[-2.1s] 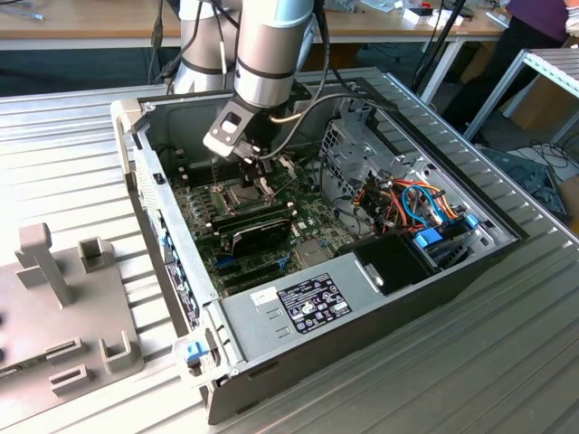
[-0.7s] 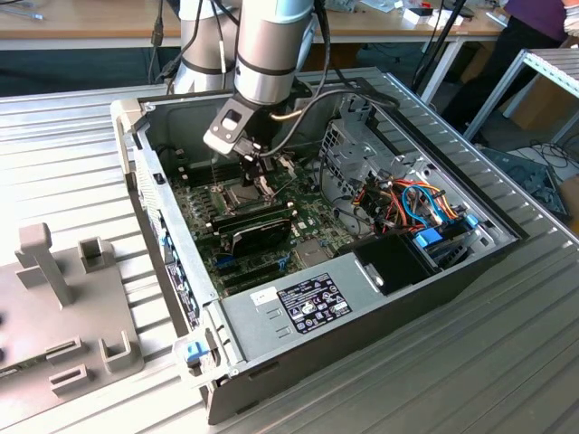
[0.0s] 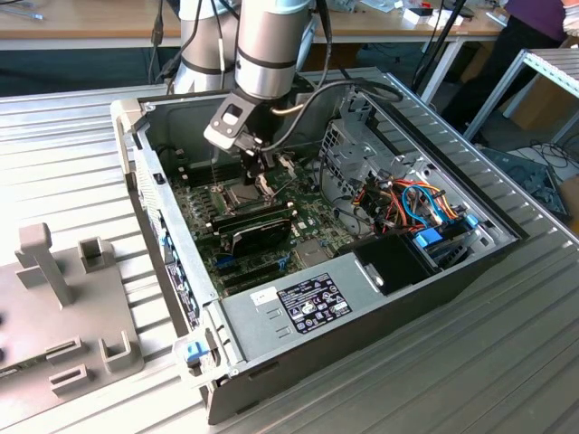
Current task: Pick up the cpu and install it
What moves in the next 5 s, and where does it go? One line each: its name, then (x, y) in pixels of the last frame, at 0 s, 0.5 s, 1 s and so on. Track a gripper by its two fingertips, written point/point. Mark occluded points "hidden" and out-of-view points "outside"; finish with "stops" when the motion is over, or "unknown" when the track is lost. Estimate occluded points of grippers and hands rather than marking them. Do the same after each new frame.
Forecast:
gripper: (250, 180)/(250, 179) (251, 178)/(251, 177) (251, 175)/(251, 175) (251, 175)/(251, 175) (252, 173)/(252, 172) (252, 172)/(252, 172) (252, 171)/(252, 170) stops

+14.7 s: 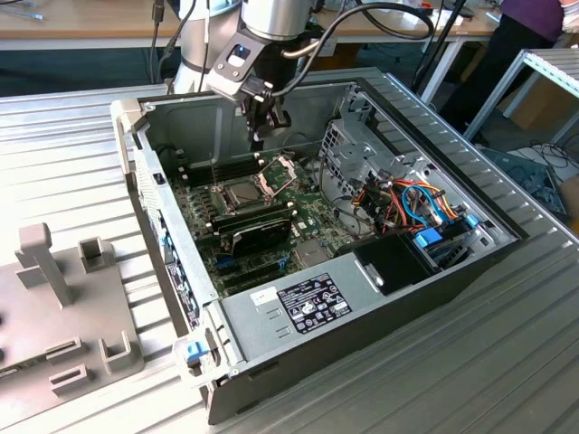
gripper: (256, 147)/(256, 146) (256, 146)/(256, 145) (256, 145)/(256, 144) (256, 143)/(256, 143) (257, 143)/(257, 142) (275, 142)/(275, 142) (278, 142)/(277, 142) (280, 142)/(280, 142) (286, 141)/(285, 141) (291, 140)/(291, 140) (298, 140)/(298, 140)

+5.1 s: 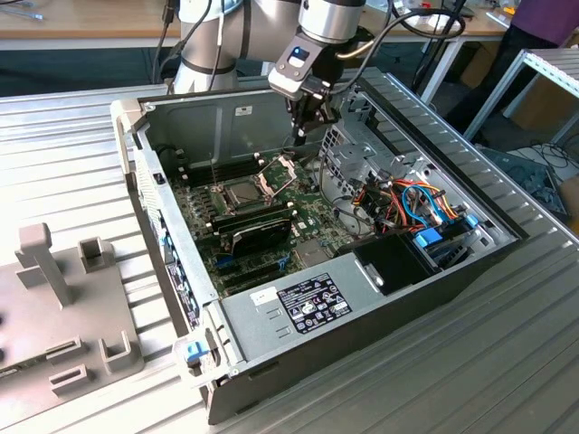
gripper: (299, 141)/(299, 140) (303, 142)/(303, 142) (304, 147)/(304, 147) (304, 152)/(304, 152) (305, 155)/(304, 155) (306, 158)/(305, 158) (305, 161)/(305, 161) stops

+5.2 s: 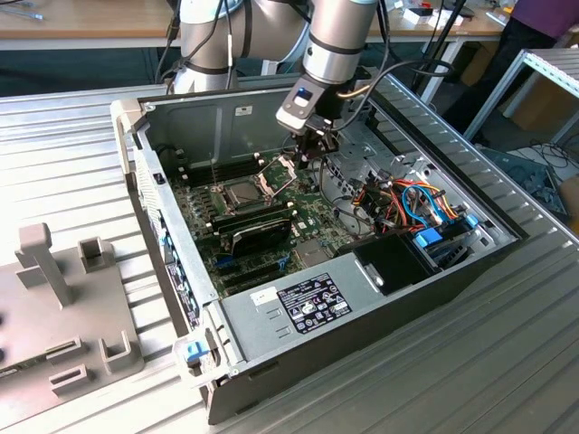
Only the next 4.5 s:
gripper: (303, 164)/(303, 163) (301, 163)/(301, 163) (300, 162)/(300, 162) (300, 162)/(300, 162) (300, 162)/(300, 162) (298, 163)/(298, 163) (295, 163)/(295, 163) (290, 164)/(290, 164) (285, 165)/(285, 165) (279, 166)/(279, 166)

